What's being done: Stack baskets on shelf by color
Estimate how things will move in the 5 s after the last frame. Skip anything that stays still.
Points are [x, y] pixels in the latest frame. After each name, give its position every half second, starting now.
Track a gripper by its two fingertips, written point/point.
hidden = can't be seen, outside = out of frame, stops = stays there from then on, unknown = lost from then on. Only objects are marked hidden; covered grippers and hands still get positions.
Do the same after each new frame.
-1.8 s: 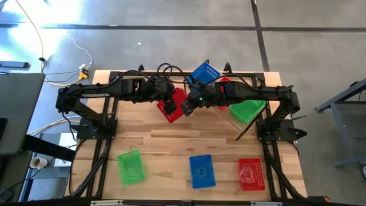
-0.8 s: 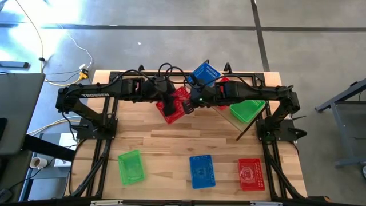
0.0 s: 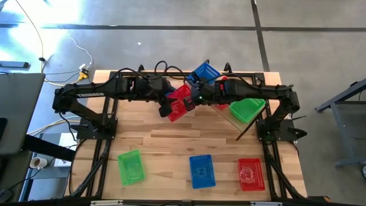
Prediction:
red plastic basket: [178, 103] [180, 101] [188, 93] [205, 83] [222, 79] [226, 83] [227, 88] [225, 89] [225, 91] stops
robot's left gripper: [174, 92]/[177, 100] [172, 90]/[175, 98] [168, 87]/[171, 95] [167, 85]/[170, 93] [166, 80]/[170, 88] [165, 78]/[169, 86] [165, 79]/[169, 86] [165, 79]/[169, 86] [165, 79]/[169, 86] [165, 79]/[169, 86] [162, 76]/[167, 82]
robot's right gripper: [193, 96]/[193, 96] [193, 96]/[193, 96] [204, 86]/[204, 86] [221, 76]/[221, 76] [240, 70]/[240, 70] [237, 80]/[237, 80] [237, 81]/[237, 81] [234, 81]/[234, 81] [235, 81]/[235, 81] [235, 82]/[237, 80] [239, 71]/[241, 70]

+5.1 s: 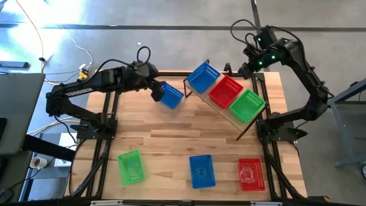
blue plastic basket: [169, 96] [169, 96] [169, 96] [169, 96] [169, 96] [169, 96] [169, 97] [165, 97] [164, 96] [163, 96] [163, 106]
robot's left gripper: [160, 75]/[165, 81] [155, 71]/[161, 75] [162, 79]/[165, 85] [166, 94]/[165, 100] [166, 100]/[163, 107] [166, 100]/[164, 105] [166, 103]/[165, 107] [166, 104]/[165, 105] [164, 102]/[163, 102] [158, 105]/[158, 105] [156, 115]/[156, 115]
robot's right gripper: [238, 72]/[240, 70] [231, 79]/[233, 77] [229, 82]/[231, 79] [228, 82]/[230, 79] [228, 82]/[230, 79] [227, 80]/[229, 78] [227, 80]/[229, 78] [227, 81]/[229, 78] [223, 76]/[225, 74] [213, 81]/[215, 79] [204, 86]/[206, 84]

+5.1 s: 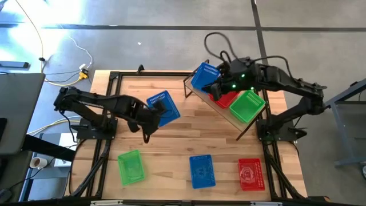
blue plastic basket: [164, 108] [169, 119] [174, 130] [174, 126] [175, 120] [175, 117] [175, 118] [176, 117] [177, 111] [182, 98] [190, 86]
robot's left gripper: [156, 117]/[156, 118] [159, 126]/[159, 126] [163, 135]/[163, 135] [163, 136]/[163, 136] [166, 125]/[166, 125] [166, 124]/[166, 124] [169, 125]/[167, 125] [171, 120]/[167, 124] [169, 118]/[164, 123] [166, 107]/[163, 112] [158, 100]/[158, 107]
robot's right gripper: [202, 89]/[204, 87] [188, 105]/[190, 103] [186, 111]/[188, 107] [185, 115]/[187, 109] [185, 117]/[189, 113] [183, 120]/[185, 118] [184, 118]/[184, 118] [184, 114]/[184, 114] [185, 108]/[185, 108] [190, 98]/[190, 98] [199, 81]/[199, 81]

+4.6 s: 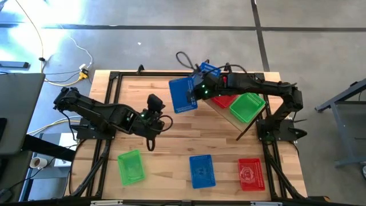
blue plastic basket: [183, 95] [192, 84] [200, 73] [205, 72] [205, 74] [204, 74] [204, 75] [204, 77] stops
robot's left gripper: [165, 106]/[162, 112] [155, 98]/[155, 106] [144, 88]/[146, 96] stops
robot's right gripper: [192, 94]/[192, 94] [201, 80]/[201, 80] [209, 76]/[209, 76] [214, 78]/[214, 78] [214, 80]/[214, 80] [213, 80]/[213, 80] [213, 80]/[213, 80] [212, 80]/[213, 81] [213, 76]/[216, 78] [204, 78]/[207, 77] [199, 87]/[202, 84]

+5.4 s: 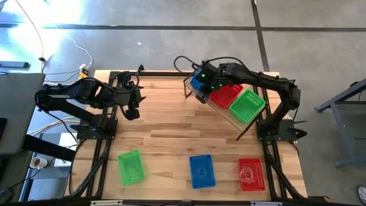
robot's left gripper: [144, 88]/[146, 96] [144, 88]/[146, 96] [144, 88]/[146, 96] [144, 88]/[146, 96] [144, 88]/[145, 97] [139, 92]/[141, 100] [137, 108]/[138, 115] [132, 126]/[132, 134] [128, 141]/[127, 148] [129, 147]/[129, 154] [129, 149]/[128, 155]
robot's right gripper: [201, 91]/[203, 88] [200, 92]/[201, 90] [196, 90]/[197, 89] [195, 91]/[198, 88] [197, 87]/[200, 85] [196, 104]/[199, 102] [197, 125]/[199, 122] stops

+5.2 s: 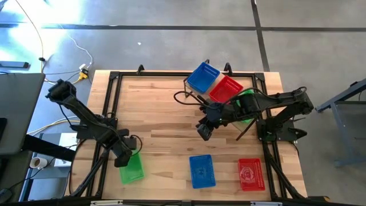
green plastic basket: [130, 166] [132, 164] [151, 148] [161, 129] [166, 122] [169, 122] [173, 122] [176, 123] [178, 123] [182, 121] [187, 117]
robot's left gripper: [128, 150]/[128, 155] [134, 152]/[134, 152] [149, 136]/[149, 136] [159, 113]/[159, 113] [161, 105]/[161, 105] [164, 108]/[164, 108] [169, 109]/[169, 109] [171, 110]/[171, 110] [171, 111]/[172, 114] [170, 113]/[172, 121] [166, 106]/[168, 115]
robot's right gripper: [196, 126]/[199, 123] [193, 126]/[196, 123] [192, 126]/[195, 123] [187, 120]/[192, 116] [178, 123]/[183, 118] [175, 117]/[180, 113] [177, 120]/[181, 116] [181, 118]/[183, 117] [184, 118]/[184, 118] [190, 117]/[190, 117] [193, 118]/[193, 118]

